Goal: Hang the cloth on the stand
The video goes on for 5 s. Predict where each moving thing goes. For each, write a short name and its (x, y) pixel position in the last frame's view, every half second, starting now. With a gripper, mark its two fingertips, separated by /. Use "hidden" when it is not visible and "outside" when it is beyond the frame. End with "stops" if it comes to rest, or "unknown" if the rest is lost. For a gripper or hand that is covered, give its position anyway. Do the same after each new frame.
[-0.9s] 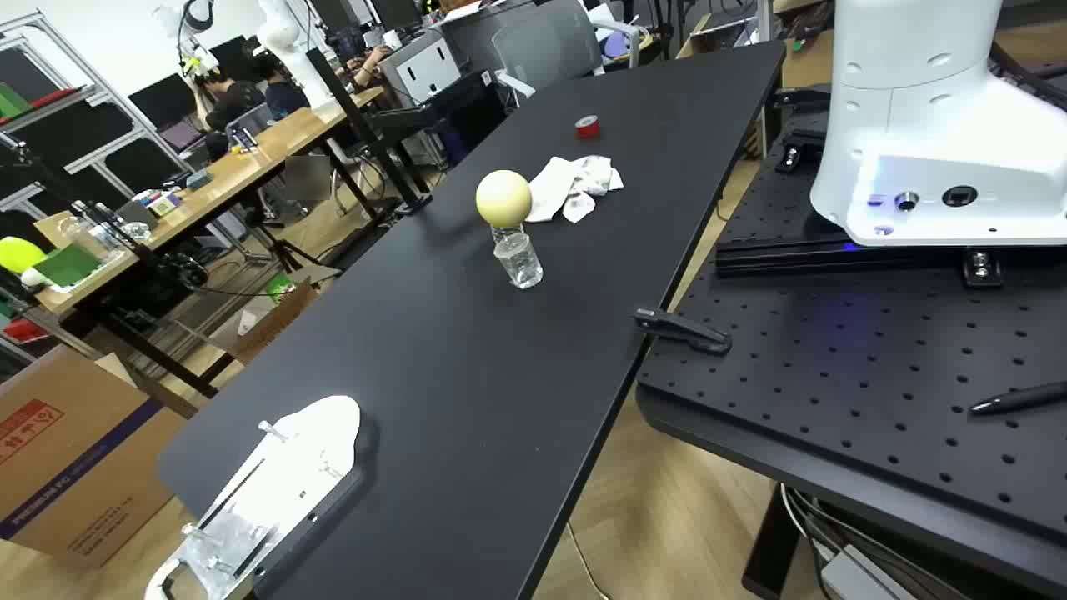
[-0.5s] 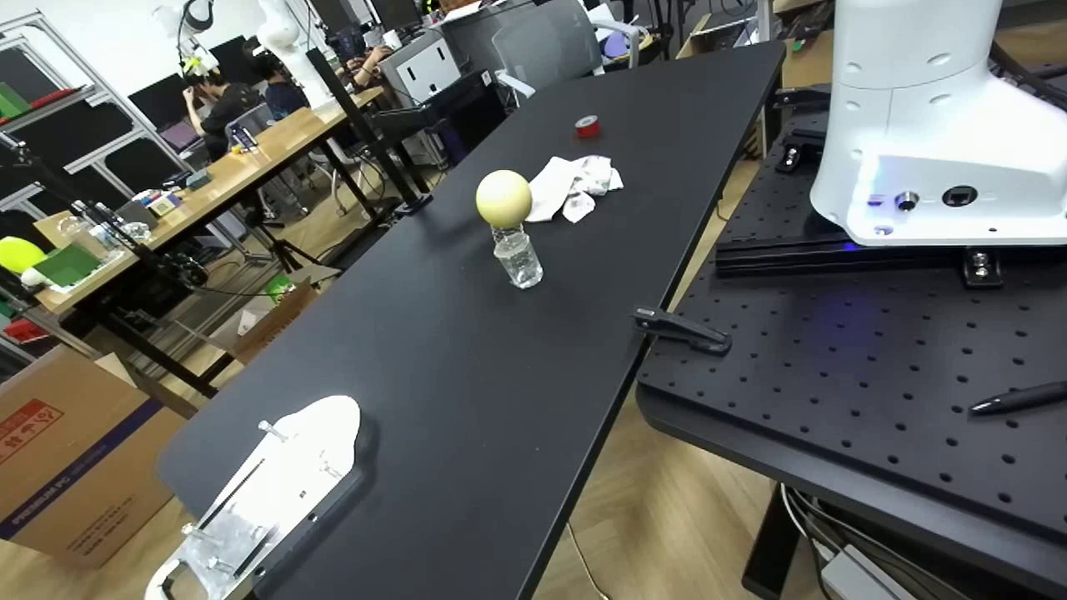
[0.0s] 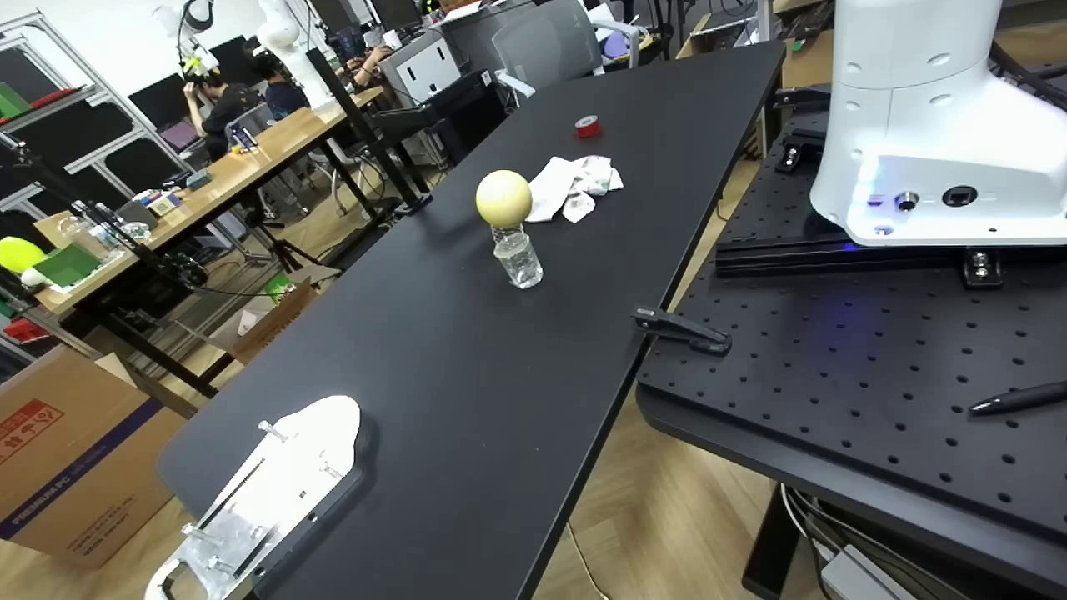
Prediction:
white cloth: (572, 187) (572, 187) (572, 187) (572, 187) (572, 187) (572, 187) (572, 187) (572, 188) (567, 187) (532, 155) (478, 98)
black robot gripper: outside outside outside outside outside (533, 150)/(565, 122) (552, 176)/(586, 146) (563, 183)/(574, 173) (562, 177)/(567, 173) (523, 136)/(528, 133) (467, 68)/(472, 65)

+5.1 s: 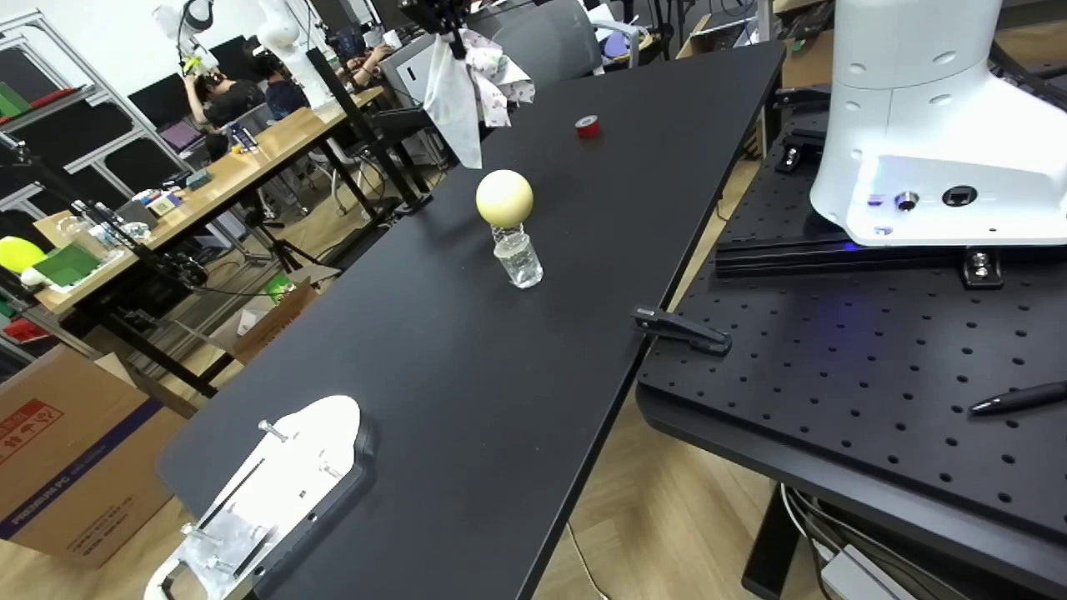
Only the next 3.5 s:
white cloth: (470, 90) (408, 79) (395, 108) (406, 116) (412, 123) stops
black robot gripper: (458, 58)/(464, 55) (390, 44)/(395, 41) (377, 77)/(382, 73) (394, 89)/(399, 85) (408, 95)/(413, 92) (420, 99)/(432, 87) (426, 84)/(453, 62) (427, 68)/(462, 48)

